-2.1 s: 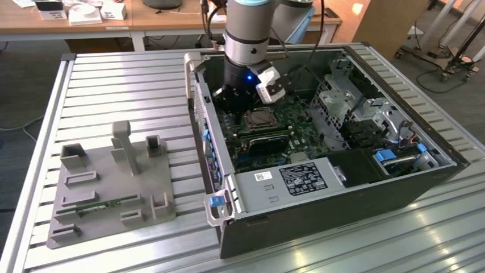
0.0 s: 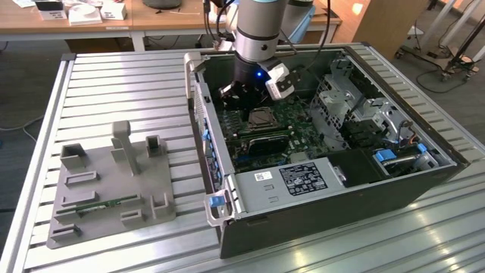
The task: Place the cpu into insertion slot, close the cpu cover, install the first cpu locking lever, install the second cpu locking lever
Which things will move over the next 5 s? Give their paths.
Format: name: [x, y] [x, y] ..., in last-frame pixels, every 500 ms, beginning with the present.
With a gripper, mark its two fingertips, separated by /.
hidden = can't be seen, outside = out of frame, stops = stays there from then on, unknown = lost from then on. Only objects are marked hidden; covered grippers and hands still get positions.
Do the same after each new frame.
gripper: [245, 118]/[245, 118] [245, 118]/[245, 118] [245, 118]/[245, 118] [245, 118]/[245, 118] [245, 117]/[245, 117] [245, 114]/[245, 114] [247, 113]/[247, 113] [250, 112]/[250, 112] [252, 111]/[252, 111] [255, 111]/[255, 111] [259, 110]/[259, 110]

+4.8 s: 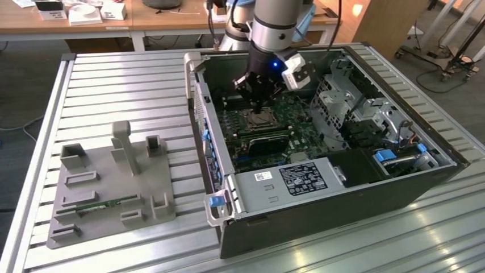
gripper: [257, 110]/[257, 110] [260, 110]/[260, 110] [261, 111]/[261, 111] [261, 113]/[261, 113] [261, 115]/[261, 115] [261, 116]/[261, 116] [260, 117]/[260, 117] [258, 118]/[258, 118] [257, 120]/[257, 120] stops

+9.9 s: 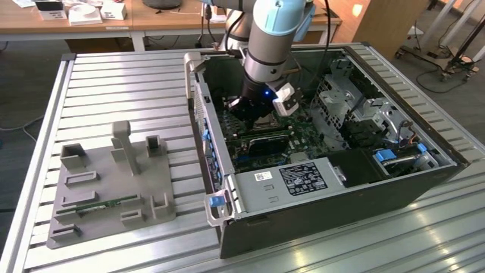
gripper: [249, 126]/[249, 126] [249, 125]/[249, 125] [248, 125]/[248, 125] [248, 126]/[248, 126] [248, 125]/[248, 125] [248, 122]/[248, 122] [249, 117]/[249, 118] [251, 112]/[251, 112] [253, 110]/[253, 110] [257, 110]/[257, 110] [259, 112]/[259, 112]

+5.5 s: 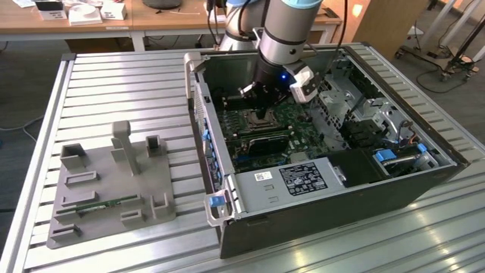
gripper: [260, 115]/[260, 115] [260, 117]/[260, 117] [258, 119]/[258, 119] [256, 121]/[256, 121] [253, 123]/[253, 123] [253, 124]/[253, 124] [251, 126]/[251, 126] stops

